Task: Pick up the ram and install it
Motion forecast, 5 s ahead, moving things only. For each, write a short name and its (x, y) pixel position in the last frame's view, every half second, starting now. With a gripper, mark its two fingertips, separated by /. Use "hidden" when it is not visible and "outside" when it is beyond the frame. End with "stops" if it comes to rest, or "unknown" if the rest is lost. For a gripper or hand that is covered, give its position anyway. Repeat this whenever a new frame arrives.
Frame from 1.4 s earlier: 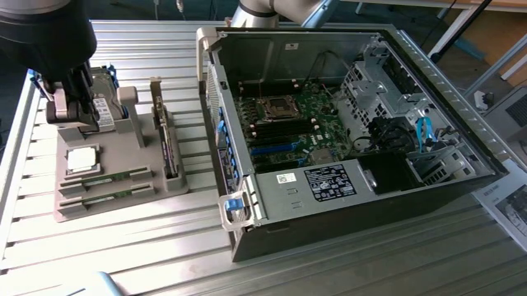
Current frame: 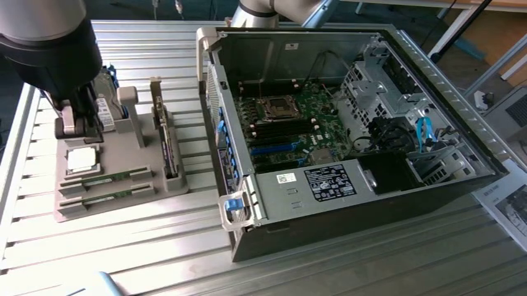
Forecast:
black two-finger gripper: (90, 146)/(89, 136) (90, 149)/(90, 140) (91, 152)/(90, 143) (92, 155)/(91, 146) (93, 159)/(93, 150) (96, 162)/(95, 154) (97, 165)/(96, 157) (98, 168)/(97, 159) (99, 170)/(98, 162) (100, 172)/(100, 164) (101, 175)/(100, 167)

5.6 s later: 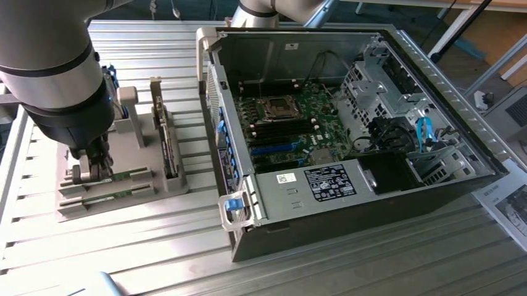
black two-finger gripper: (101, 180)/(100, 172) (102, 184)/(102, 176) (104, 189)/(103, 181) (106, 195)/(105, 187) (108, 198)/(107, 190) (110, 202)/(108, 194) stops

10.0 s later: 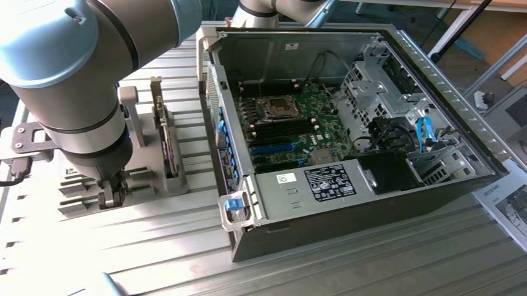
green RAM stick: (106, 197) (105, 196) (104, 195) (102, 192) (100, 189) (98, 185) (96, 182) (93, 177) (90, 171) (86, 166) (82, 159)
black two-finger gripper: (118, 197)/(117, 193) (117, 196)/(116, 192) (115, 194)/(115, 190) (114, 191)/(113, 187) (112, 188)/(111, 184) (110, 184)/(109, 180) (109, 181)/(108, 177) (106, 175)/(105, 171) (103, 170)/(102, 166) (100, 164)/(100, 160) (97, 157)/(96, 153)

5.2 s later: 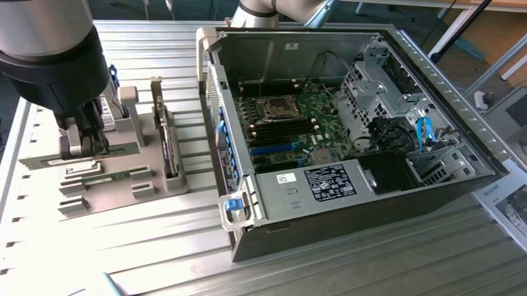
green RAM stick: (80, 156) (75, 149) (70, 141) (66, 134) (64, 132) (75, 131) (88, 130) (104, 128) (118, 126) (127, 125) (136, 124)
black two-finger gripper: (95, 155)/(95, 150) (92, 147)/(91, 143) (88, 139)/(88, 135) (85, 132)/(84, 128) (84, 130)/(83, 126) (95, 129)/(94, 125) (108, 127)/(108, 123) (124, 125)/(123, 121) (139, 123)/(138, 119) (148, 122)/(148, 118) (158, 121)/(158, 117)

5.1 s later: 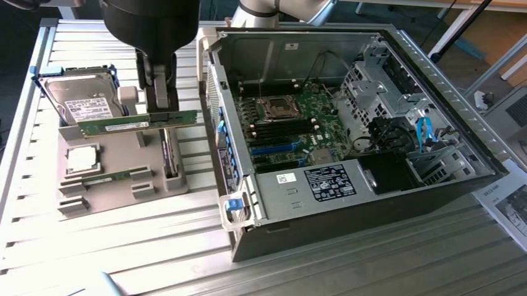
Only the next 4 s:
green RAM stick: (138, 123) (138, 123) (139, 123) (147, 122) (161, 121) (181, 119) (203, 117) (226, 115) (250, 113)
black two-finger gripper: (160, 121)/(160, 117) (160, 121)/(160, 117) (160, 121)/(160, 117) (168, 120)/(168, 116) (182, 118)/(182, 114) (202, 117)/(202, 113) (223, 115)/(223, 110) (246, 112)/(246, 108) (270, 110)/(270, 106)

